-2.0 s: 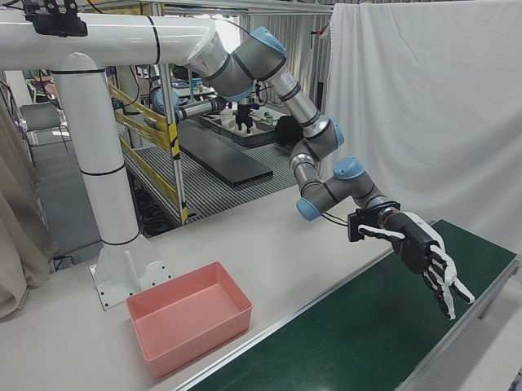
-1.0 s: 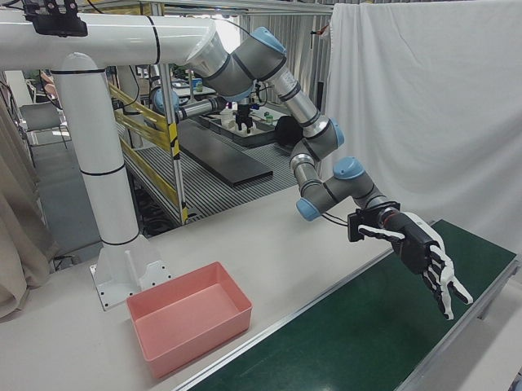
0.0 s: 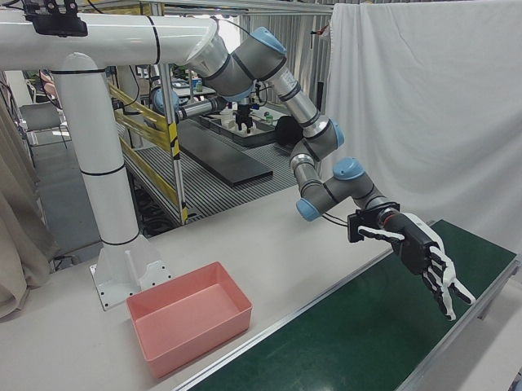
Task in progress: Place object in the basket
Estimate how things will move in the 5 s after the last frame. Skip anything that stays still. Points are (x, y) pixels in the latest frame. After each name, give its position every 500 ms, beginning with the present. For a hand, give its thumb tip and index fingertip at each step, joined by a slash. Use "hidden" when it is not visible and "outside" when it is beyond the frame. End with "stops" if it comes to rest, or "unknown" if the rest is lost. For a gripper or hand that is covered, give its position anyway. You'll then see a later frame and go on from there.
clear plastic bottle with red cap: hidden hidden hidden hidden hidden (193, 389) (213, 387) (234, 384) (253, 380) (270, 372) (285, 364)
five-fingered robot hand: (360, 229)/(454, 319) (352, 238)/(445, 330) (344, 246)/(437, 342) (337, 255)/(430, 352) (331, 262)/(425, 358) (326, 271)/(420, 365) (323, 279)/(410, 375) (320, 288)/(401, 384) (316, 290)/(394, 389) (311, 278)/(393, 386) (307, 273)/(391, 385)

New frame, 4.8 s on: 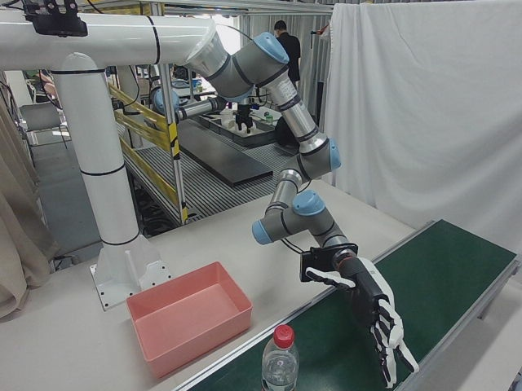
clear plastic bottle with red cap: (280, 367) (292, 359) (305, 352) (318, 343) (328, 334) (339, 325) (342, 311) (317, 282) (284, 262) (230, 260) (197, 260)
five-fingered robot hand: (308, 271)/(392, 384) (305, 275)/(389, 386) (303, 280)/(386, 389) (302, 285)/(382, 388) (312, 298)/(368, 367) (323, 311)/(354, 345) (324, 314)/(337, 321) (298, 285)/(310, 289) (263, 265)/(273, 268) (210, 263)/(215, 272) (175, 255)/(179, 276)

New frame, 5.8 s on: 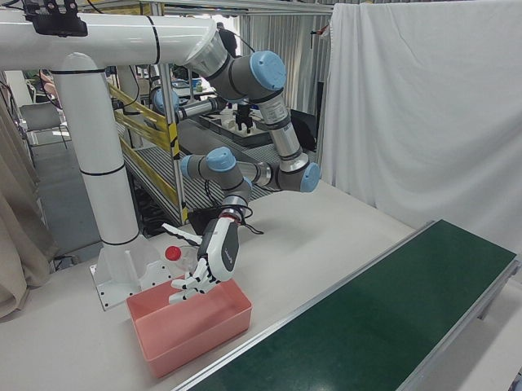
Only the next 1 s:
clear plastic bottle with red cap: (194, 266) (184, 288) (174, 311)

